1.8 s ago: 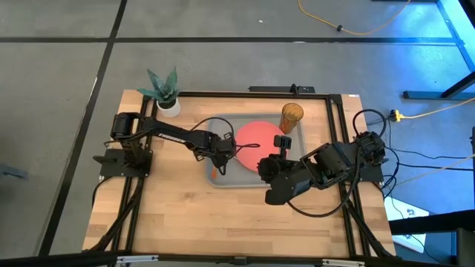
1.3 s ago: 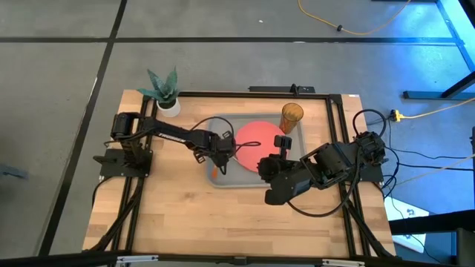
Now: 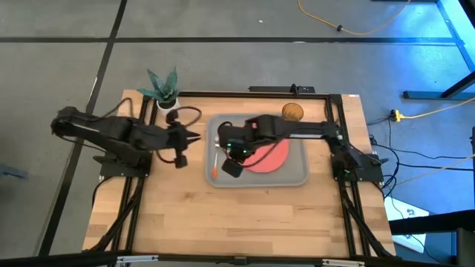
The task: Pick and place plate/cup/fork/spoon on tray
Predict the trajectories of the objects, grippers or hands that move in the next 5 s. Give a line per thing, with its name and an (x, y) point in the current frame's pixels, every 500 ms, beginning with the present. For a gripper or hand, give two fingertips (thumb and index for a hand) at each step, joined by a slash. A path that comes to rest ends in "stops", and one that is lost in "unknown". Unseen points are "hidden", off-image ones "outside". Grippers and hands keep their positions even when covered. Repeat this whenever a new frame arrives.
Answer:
orange-handled spoon: hidden hidden hidden (235, 157) (236, 158) (236, 158) (235, 159) (230, 160) (225, 157) stops
robot's left gripper: (201, 136)/(202, 138) (192, 132)/(193, 135) stops
robot's right gripper: (233, 158)/(234, 157) (230, 156)/(232, 152) (229, 156)/(231, 153) (228, 155)/(230, 152) (228, 155)/(230, 152) (233, 157)/(235, 154) (232, 158)/(232, 158) (226, 159)/(226, 159) (223, 154)/(223, 154) stops

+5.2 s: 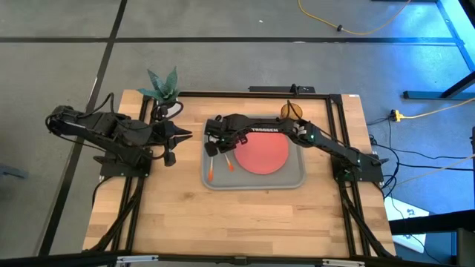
robot's right gripper: (223, 152)/(224, 151) (227, 151)/(227, 151) (232, 163)/(233, 163) (235, 165)/(235, 165) (235, 170)/(235, 170) (232, 173)/(233, 173) (229, 173)/(229, 173) (229, 163)/(229, 163) (228, 165)/(228, 165) (229, 171)/(229, 171) (231, 173)/(231, 173)

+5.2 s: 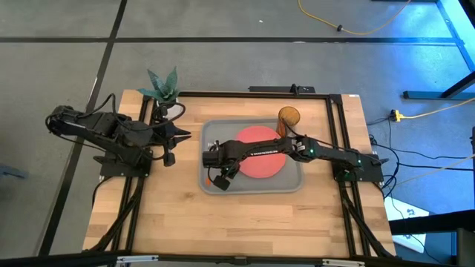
human hand: outside outside outside outside outside outside outside outside outside (36, 65)/(46, 59) (18, 208)/(35, 208)
robot's left gripper: (191, 133)/(191, 136) (191, 133)/(191, 136) (191, 133)/(191, 136) (191, 133)/(191, 136) (189, 133)/(189, 136) (195, 135)/(195, 135) (206, 143)/(206, 143) (210, 161)/(210, 161) (214, 176)/(214, 176) stops
robot's right gripper: (231, 174)/(231, 174) (230, 175)/(230, 175) (228, 176)/(228, 176) (232, 171)/(232, 171) (244, 149)/(244, 149) (256, 130)/(256, 130) (288, 143)/(288, 143) (289, 166)/(289, 166) (287, 171)/(287, 171) (285, 172)/(285, 172) (282, 176)/(282, 176)

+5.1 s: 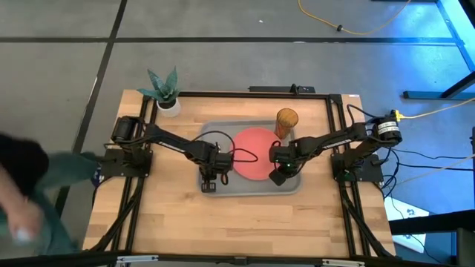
robot's left gripper: (212, 179)/(212, 179) (207, 184)/(207, 184) (207, 182)/(207, 182) (207, 177)/(207, 177) (207, 175)/(207, 175) (201, 157)/(201, 157) (173, 131)/(173, 131) (154, 127)/(154, 127) (155, 126)/(155, 126) (177, 138)/(177, 138) (188, 143)/(188, 143)
robot's right gripper: (281, 177)/(281, 177) (280, 183)/(280, 183) (277, 191)/(277, 191) (279, 186)/(279, 186) (278, 181)/(278, 181) (281, 156)/(281, 156) (317, 131)/(317, 131) (342, 127)/(342, 127) (339, 129)/(339, 129) (315, 143)/(315, 143) (300, 155)/(300, 154)

